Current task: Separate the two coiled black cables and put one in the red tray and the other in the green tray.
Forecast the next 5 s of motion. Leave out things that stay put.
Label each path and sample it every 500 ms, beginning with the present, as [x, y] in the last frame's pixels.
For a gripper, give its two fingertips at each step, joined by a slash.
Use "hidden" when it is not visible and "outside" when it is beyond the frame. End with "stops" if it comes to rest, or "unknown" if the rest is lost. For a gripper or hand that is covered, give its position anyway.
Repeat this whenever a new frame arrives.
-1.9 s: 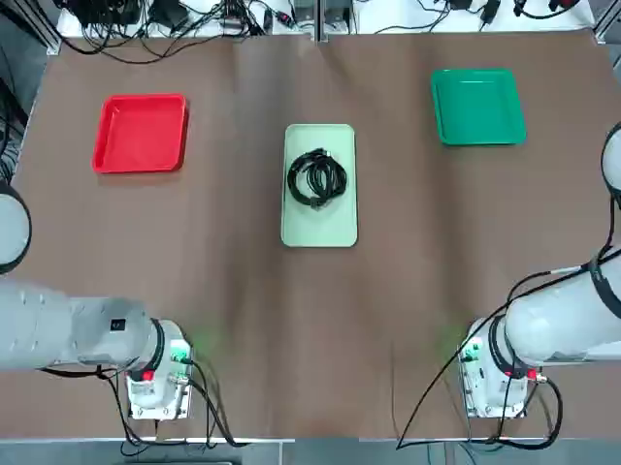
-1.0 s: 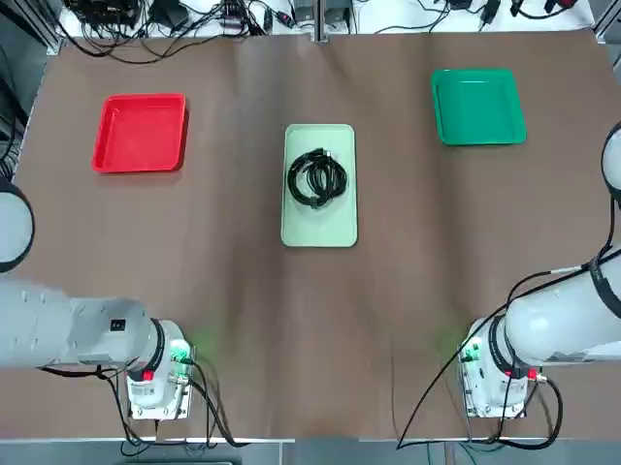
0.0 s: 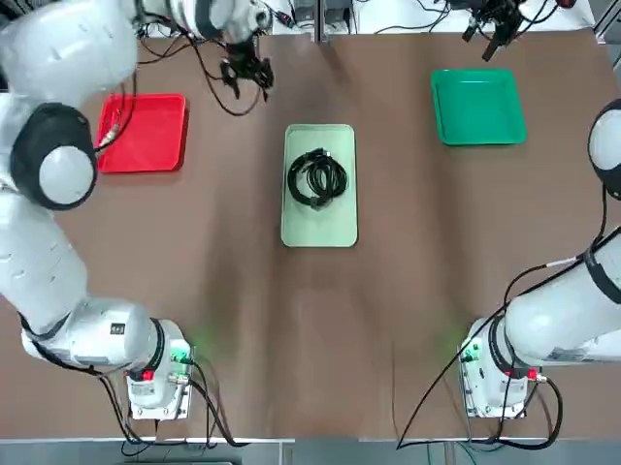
large coiled black cable: [315, 178] [315, 178] [315, 178] [315, 178] [315, 178] [315, 178] [315, 174] [316, 167] [313, 157] [308, 146] [304, 138]
small coiled black cable: [326, 178] [326, 178] [326, 178] [326, 178] [326, 178] [326, 178] [327, 172] [329, 165] [327, 155] [324, 144] [321, 137]
left gripper: [238, 97]/[266, 100] [265, 125]/[290, 132] [278, 140]/[297, 151] [287, 153]/[304, 163] [291, 160]/[305, 167] [295, 165]/[302, 168] [295, 163]/[300, 164] [297, 155]/[302, 157] [293, 140]/[298, 142] [287, 124]/[292, 125] [282, 114]/[287, 115]
right gripper: [465, 39]/[486, 59] [444, 41]/[459, 70] [420, 58]/[435, 87] [407, 70]/[421, 98] [405, 71]/[420, 99] [394, 81]/[409, 108] [388, 81]/[403, 107] [386, 77]/[400, 104] [377, 79]/[389, 105] [365, 82]/[374, 106] [359, 92]/[368, 112]

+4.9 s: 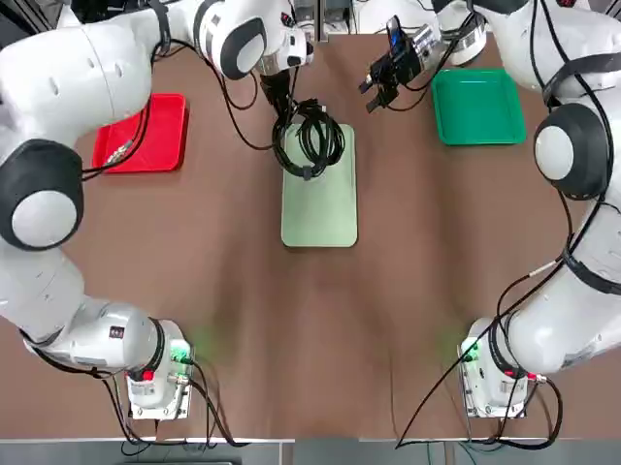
large coiled black cable: [305, 139] [303, 134] [301, 128] [299, 124] [299, 123] [298, 120] [298, 122] [297, 124] [297, 126] [255, 105] [216, 94]
small coiled black cable: [321, 138] [320, 132] [319, 127] [318, 123] [316, 122] [316, 118] [343, 114] [370, 109] [397, 105] [434, 98] [458, 97]
left gripper: [282, 115]/[287, 116] [281, 109]/[286, 110] [280, 104]/[284, 104] [278, 99]/[283, 100] [278, 99]/[282, 100] [278, 99]/[282, 100] [277, 99]/[282, 99] [276, 99]/[281, 99] [275, 99]/[280, 99] [233, 80]/[239, 79] [193, 72]/[199, 70]
right gripper: [361, 91]/[370, 110] [352, 96]/[360, 116] [343, 101]/[350, 122] [334, 107]/[340, 129] [332, 115]/[335, 123] [332, 116]/[334, 121] [360, 107]/[362, 111] [387, 98]/[391, 102] [415, 88]/[419, 92] [451, 83]/[455, 87] [474, 82]/[478, 87]

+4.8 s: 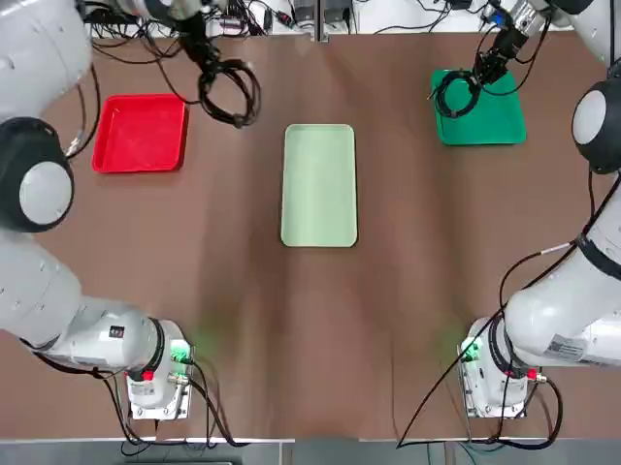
large coiled black cable: [230, 93] [194, 95] [158, 97] [130, 102] [132, 117] [134, 130] stops
small coiled black cable: [456, 94] [460, 101] [464, 108] [467, 113] stops
left gripper: [208, 69]/[213, 68] [171, 76]/[176, 74] [134, 83]/[139, 81] [106, 92]/[111, 89] [109, 105]/[116, 102] [107, 111]/[119, 109] [86, 81]/[113, 82] [90, 43]/[119, 36] [95, 24]/[126, 19] outside outside
right gripper: [473, 79]/[476, 83] [477, 87]/[481, 91] [481, 95]/[485, 99] [485, 96]/[491, 101] [487, 73]/[500, 77] [486, 50]/[507, 54] [477, 30]/[504, 36] outside outside outside outside

